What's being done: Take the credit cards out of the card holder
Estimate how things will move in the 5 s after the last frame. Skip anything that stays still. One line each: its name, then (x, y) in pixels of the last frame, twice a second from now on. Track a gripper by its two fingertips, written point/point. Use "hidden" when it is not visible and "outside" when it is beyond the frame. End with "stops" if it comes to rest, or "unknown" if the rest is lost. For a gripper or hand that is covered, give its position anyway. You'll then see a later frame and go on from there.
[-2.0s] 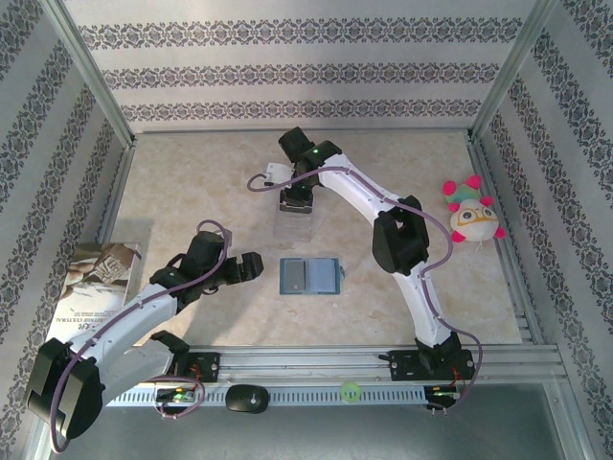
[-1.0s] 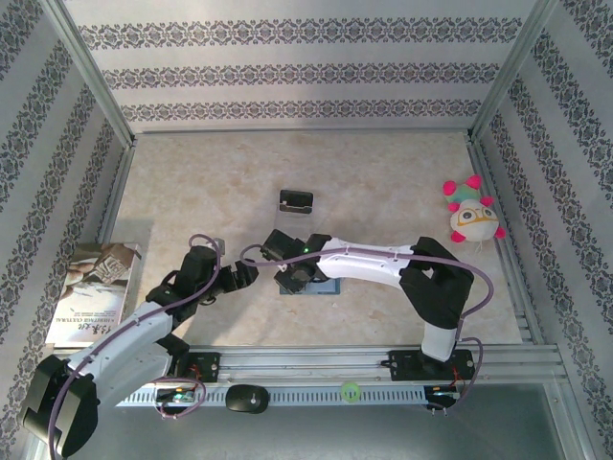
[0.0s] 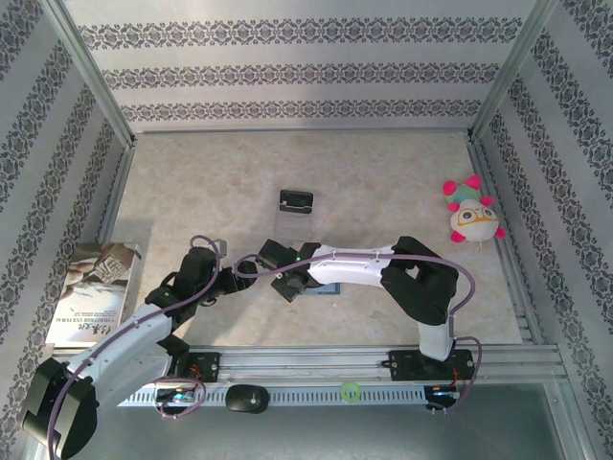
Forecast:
robot's left gripper: (234, 276)/(255, 270) (239, 276)/(260, 271) (235, 272)/(258, 267) (241, 274)/(260, 270) (269, 278)/(276, 278) (280, 277)/(281, 277) (282, 280)/(282, 280) (283, 281)/(283, 281) (283, 281)/(283, 281) (281, 277)/(283, 277) (278, 281)/(279, 281)
robot's right gripper: (290, 282)/(290, 281) (299, 273)/(305, 268) (287, 285)/(297, 275) (291, 279)/(292, 278) (289, 274)/(289, 273) (288, 276)/(288, 275) (293, 276)/(293, 276) (320, 273)/(329, 270) (312, 282)/(315, 281) (315, 265)/(321, 264) (290, 276)/(295, 275)

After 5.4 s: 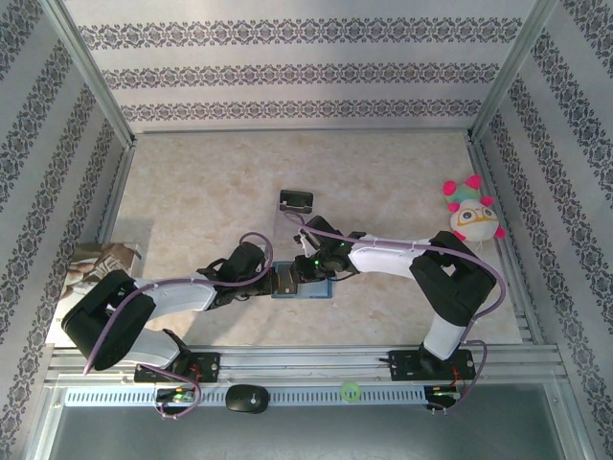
black credit card: (286, 279) (288, 278) (291, 278) (299, 277) (306, 274) (307, 276) (302, 284) stops
robot's left gripper: (276, 281)/(277, 281) (278, 280)/(279, 280) (279, 280)/(279, 280) (280, 280)/(280, 280) (280, 280)/(280, 280) (282, 279)/(282, 279) (284, 278)/(284, 278) (275, 275)/(282, 275) (289, 289)/(290, 289) (293, 287)/(293, 287) (294, 286)/(294, 286)
robot's right gripper: (294, 278)/(299, 277) (297, 277)/(301, 277) (298, 276)/(299, 276) (306, 276)/(307, 276) (317, 271)/(317, 271) (309, 271)/(309, 271) (305, 275)/(311, 274) (309, 269)/(318, 267) (306, 273)/(314, 270) (310, 279)/(318, 276) (309, 280)/(312, 279)

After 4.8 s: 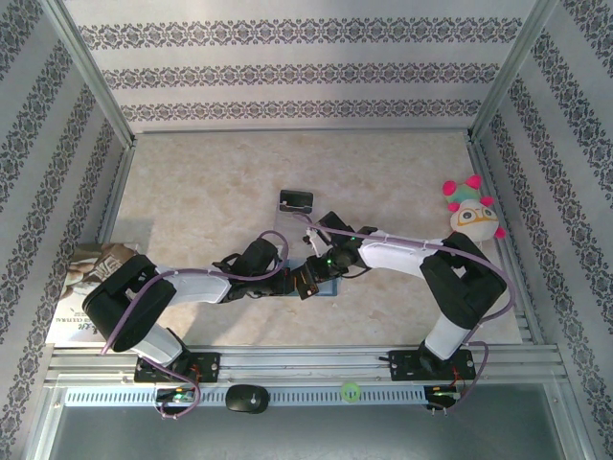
black credit card: (305, 282) (311, 279) (314, 261) (303, 238) (298, 236) (297, 235) hidden hidden hidden hidden hidden
robot's left gripper: (294, 286)/(294, 286) (293, 286)/(294, 286) (284, 270)/(295, 271) (281, 240)/(290, 243) (287, 236)/(291, 239) (293, 234)/(293, 234) (301, 200)/(302, 200) (293, 196)/(293, 196) (296, 191)/(296, 191) (297, 197)/(297, 197) (294, 197)/(294, 197)
robot's right gripper: (306, 278)/(313, 277) (313, 276)/(314, 275) (322, 260)/(323, 259) (309, 234)/(310, 234) (304, 234)/(304, 234) (305, 234)/(308, 233) (333, 240)/(336, 240) stops

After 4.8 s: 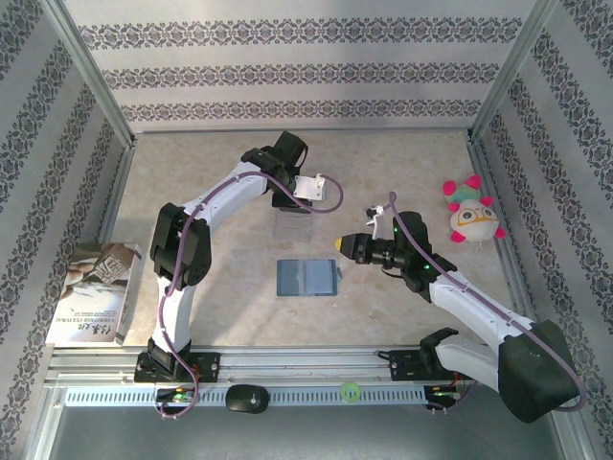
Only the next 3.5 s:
robot's left gripper: (296, 198)/(296, 198) (293, 199)/(293, 199) (293, 193)/(293, 201) (284, 142)/(298, 176) (191, 177)/(227, 184) (180, 223)/(213, 224) (176, 218)/(209, 216) (178, 217)/(210, 216)
robot's right gripper: (336, 243)/(339, 243) (336, 243)/(338, 244) (335, 243)/(338, 244) (333, 240)/(347, 242) (367, 214)/(397, 224) (391, 198)/(426, 206) (406, 207)/(440, 211) (403, 207)/(436, 211)

